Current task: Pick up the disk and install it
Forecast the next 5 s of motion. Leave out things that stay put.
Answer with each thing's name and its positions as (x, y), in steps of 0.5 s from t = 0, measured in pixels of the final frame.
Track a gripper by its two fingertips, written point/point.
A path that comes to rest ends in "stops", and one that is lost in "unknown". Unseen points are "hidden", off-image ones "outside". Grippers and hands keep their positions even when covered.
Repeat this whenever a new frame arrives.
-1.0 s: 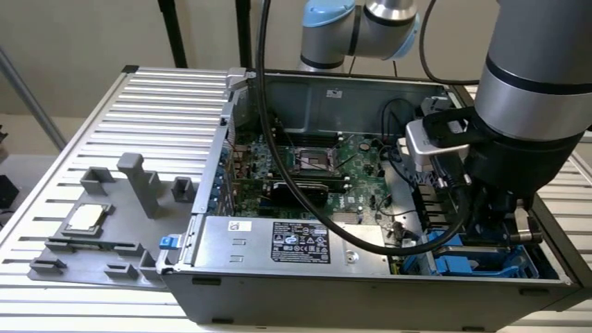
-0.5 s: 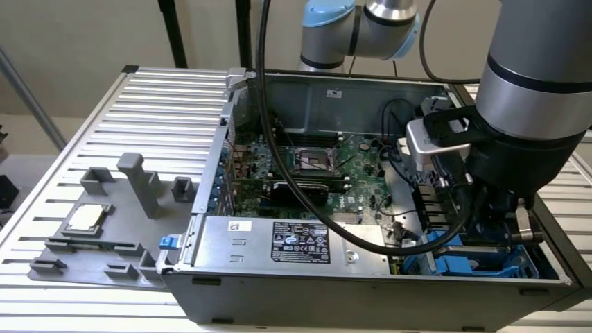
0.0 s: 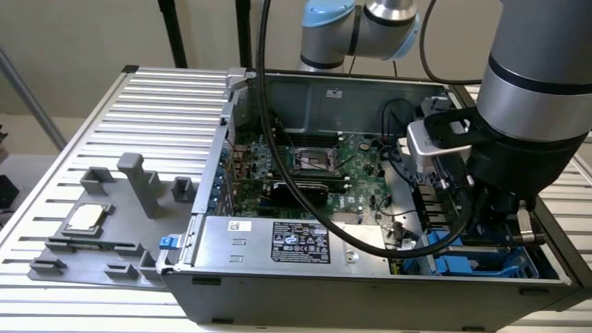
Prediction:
gripper: (484, 230)/(484, 230) (485, 231)/(485, 231) (485, 231)/(485, 231) (485, 231)/(485, 231) (485, 231)/(485, 231) (485, 231)/(485, 231) (485, 230)/(485, 230) (484, 230)/(484, 230) (484, 231)/(484, 231) (483, 232)/(483, 232) (470, 198)/(503, 260)

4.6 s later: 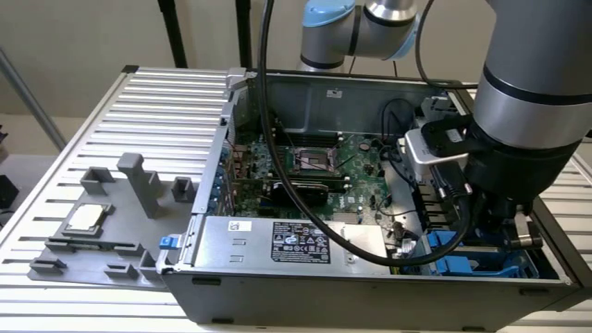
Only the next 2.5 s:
gripper: (483, 232)/(483, 232) (470, 197)/(503, 259) (472, 192)/(507, 254) (474, 207)/(489, 235) (476, 222)/(476, 222) (476, 222)/(476, 222)

